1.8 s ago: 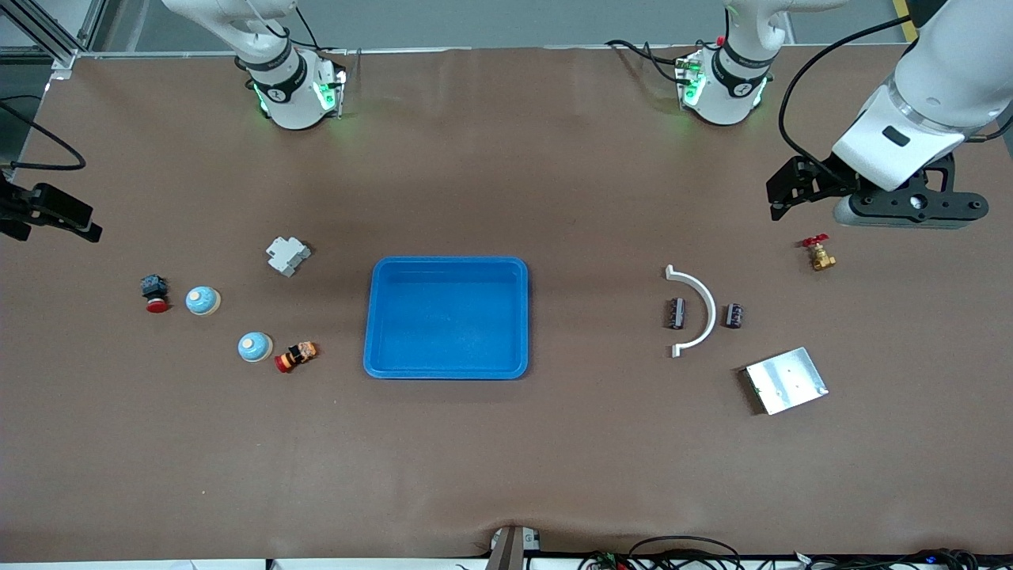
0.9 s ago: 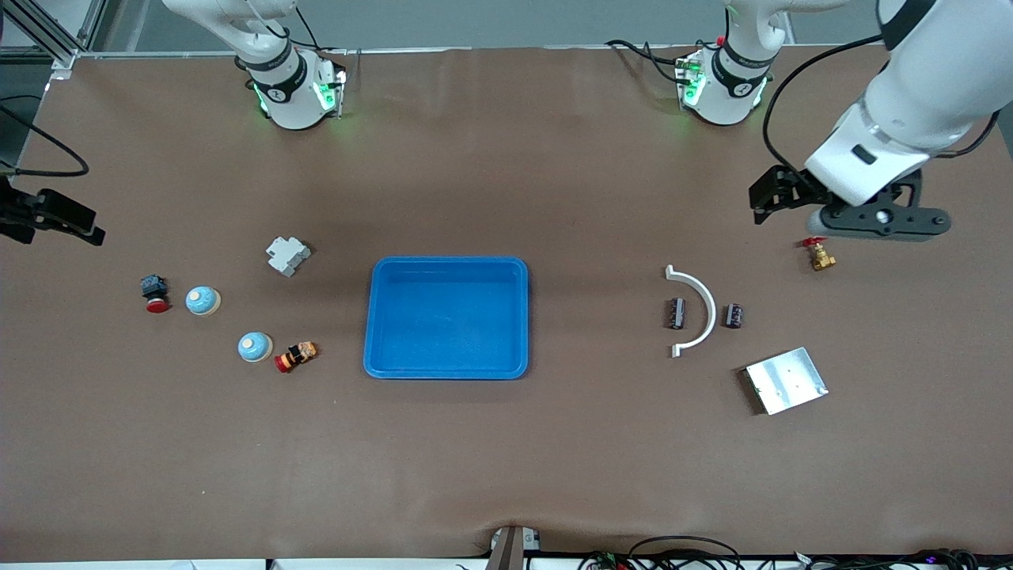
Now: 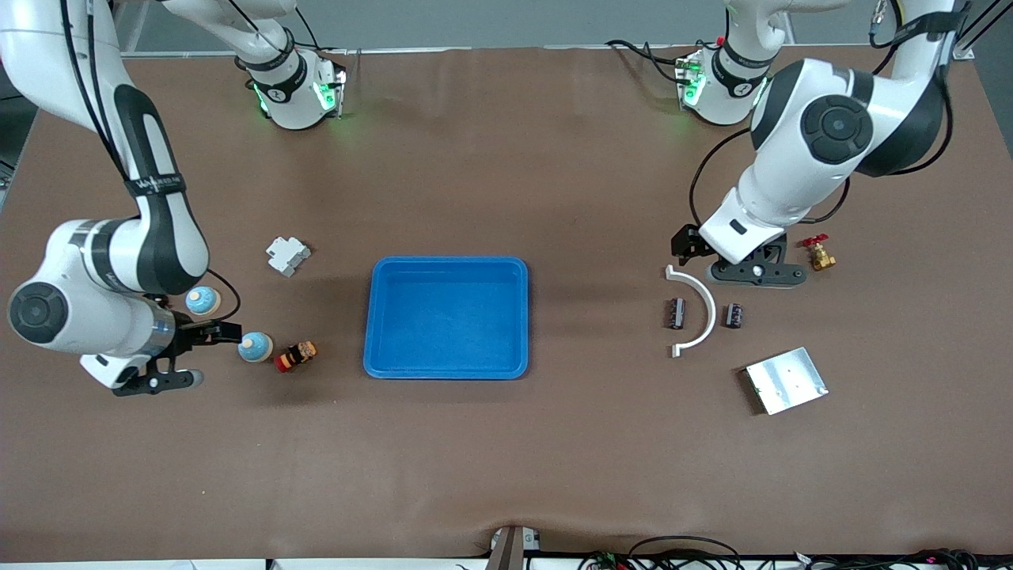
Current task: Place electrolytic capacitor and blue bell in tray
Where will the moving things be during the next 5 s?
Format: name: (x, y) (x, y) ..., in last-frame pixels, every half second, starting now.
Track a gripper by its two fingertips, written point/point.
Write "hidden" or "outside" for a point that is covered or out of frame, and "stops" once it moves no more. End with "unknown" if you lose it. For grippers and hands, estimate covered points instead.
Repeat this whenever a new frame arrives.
light blue bell: (255, 347) (255, 347) (255, 347) (255, 347) (255, 347) (252, 341) (274, 333) (369, 315) hidden hidden (404, 296)
long black electrolytic capacitor: (676, 314) (676, 314) (676, 314) (676, 314) (676, 314) (676, 314) (678, 316) (688, 329) (692, 340) hidden hidden
robot's left gripper: (682, 262)/(735, 264) (658, 282)/(704, 286) (652, 292)/(693, 298) (655, 299)/(695, 306) (659, 305)/(699, 312) (668, 310)/(688, 313) (672, 321)/(685, 319) (676, 335)/(686, 329) (703, 347)/(710, 337) (646, 357)/(650, 343) (585, 349)/(588, 335)
robot's right gripper: (191, 346)/(237, 339) (210, 357)/(252, 341) (225, 354)/(265, 337) (237, 356)/(276, 339) (240, 355)/(276, 339) (242, 350)/(269, 339) (261, 340)/(291, 328) (369, 306)/(400, 302) (388, 299)/(417, 298) (386, 297)/(420, 298) (329, 317)/(373, 319)

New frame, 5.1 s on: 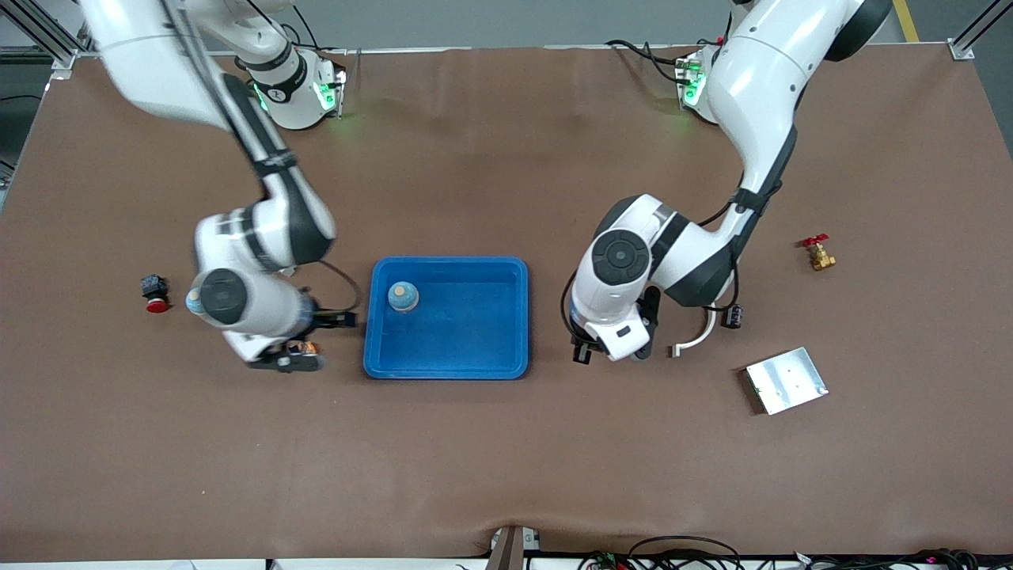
light blue bell: (203, 301) (203, 301) (203, 301) (203, 301) (203, 302) (203, 304) (203, 304) (207, 314) (255, 323) (333, 313) (389, 321)
robot's left gripper: (579, 348)/(582, 334) (528, 336)/(530, 322) (505, 339)/(506, 326) (493, 351)/(492, 338) (487, 348)/(486, 336) (487, 348)/(487, 336) (485, 347)/(485, 335) (481, 342)/(481, 330) (480, 348)/(484, 323) (482, 344)/(488, 306) (505, 349)/(523, 308)
robot's right gripper: (302, 320)/(347, 322) (198, 323)/(242, 317) (176, 331)/(216, 313) (187, 323)/(225, 305) (181, 319)/(219, 300) (178, 317)/(215, 299) (191, 311)/(216, 298) (194, 324)/(221, 310) (243, 332)/(273, 322) (320, 321)/(351, 319) (378, 321)/(407, 323)

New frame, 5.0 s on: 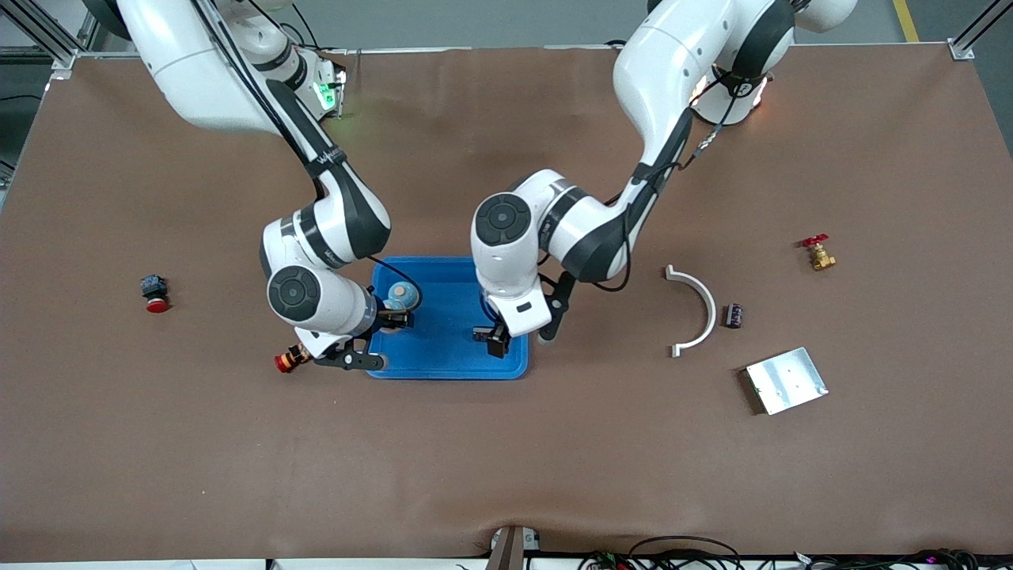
robot's left gripper: (502, 350)/(517, 309) (548, 330)/(582, 299) (618, 303)/(661, 283) (655, 305)/(701, 292) (675, 306)/(724, 303) (700, 308)/(747, 314) (709, 306)/(754, 314) (716, 308)/(759, 316) (727, 312)/(769, 321) (724, 314)/(765, 322) (733, 319)/(750, 322)
robot's right gripper: (376, 319)/(406, 321) (383, 332)/(411, 335) (382, 332)/(413, 336) (314, 348)/(358, 347) (159, 296)/(214, 295) (73, 247)/(137, 242) (40, 245)/(104, 244) (45, 243)/(109, 241) (42, 236)/(106, 235) (27, 234)/(91, 234) (41, 236)/(105, 234)

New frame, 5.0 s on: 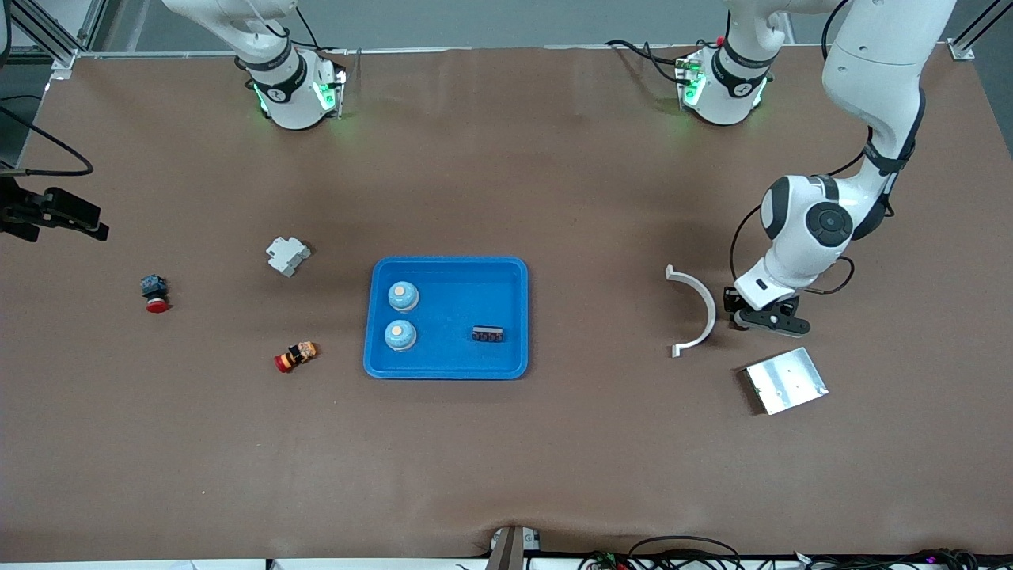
short black electrolytic capacitor: (738, 318) (742, 323) (746, 327) (749, 329) hidden hidden hidden hidden (500, 280) (498, 285) (496, 290)
robot's left gripper: (732, 318)/(752, 322) (734, 320)/(750, 323) (742, 325)/(757, 322) (715, 328)/(727, 319) (639, 308)/(646, 295) (579, 292)/(581, 277) (539, 289)/(537, 274) (512, 283)/(511, 269) (503, 284)/(502, 270) (497, 288)/(498, 274) (494, 295)/(496, 282)
robot's right gripper: (40, 236)/(105, 234) (41, 236)/(105, 234) (21, 230)/(89, 229) (16, 224)/(85, 221) stops

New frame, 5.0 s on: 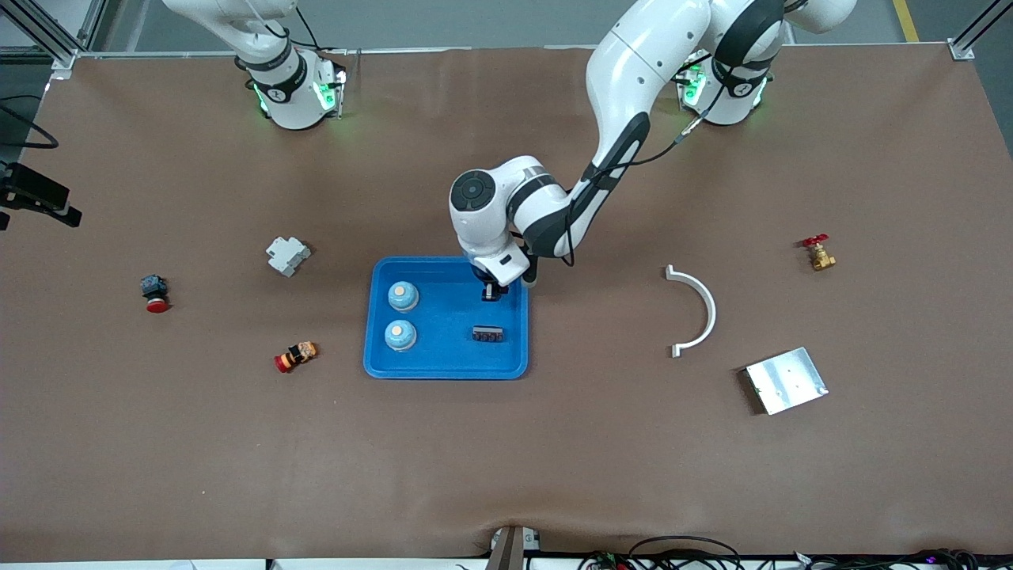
robot's left gripper: (494, 295)/(496, 282) (495, 296)/(496, 283) (493, 302)/(497, 277) (495, 304)/(503, 266) (511, 315)/(523, 276) (546, 333)/(565, 293) (610, 341)/(639, 304) (662, 339)/(703, 313) (700, 337)/(750, 333) (733, 344)/(786, 343) (758, 347)/(814, 350)

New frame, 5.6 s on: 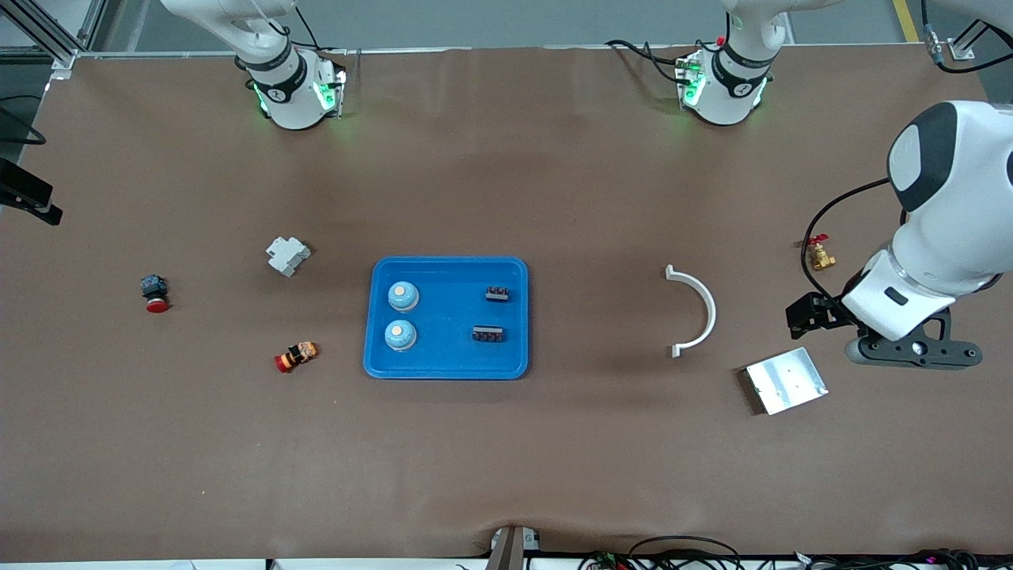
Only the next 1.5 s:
robot's left gripper: (796, 335)/(858, 339) (813, 314)/(878, 320) stops

